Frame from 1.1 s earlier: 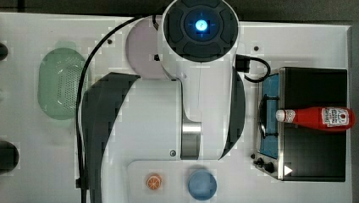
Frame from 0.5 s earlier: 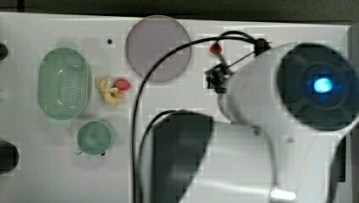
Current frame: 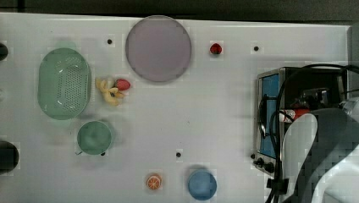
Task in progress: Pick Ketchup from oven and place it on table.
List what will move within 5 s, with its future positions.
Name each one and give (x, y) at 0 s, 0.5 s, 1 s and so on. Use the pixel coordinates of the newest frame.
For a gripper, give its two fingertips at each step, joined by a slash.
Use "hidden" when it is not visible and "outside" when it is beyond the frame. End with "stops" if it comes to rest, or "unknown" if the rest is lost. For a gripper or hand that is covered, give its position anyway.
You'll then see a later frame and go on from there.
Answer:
red ketchup bottle: (317, 118) (317, 118) (317, 118) (317, 118) (309, 117) (296, 96) (214, 73) hidden hidden hidden hidden
gripper: (312, 137)/(304, 102) (333, 126)/(330, 93) (341, 141)/(344, 110) (342, 137)/(348, 108) (330, 127)/(332, 106) (329, 104)/(327, 79) (208, 67)/(194, 44) (190, 103)/(177, 87) (200, 116)/(189, 102) (192, 120)/(177, 103) (205, 103)/(191, 81)

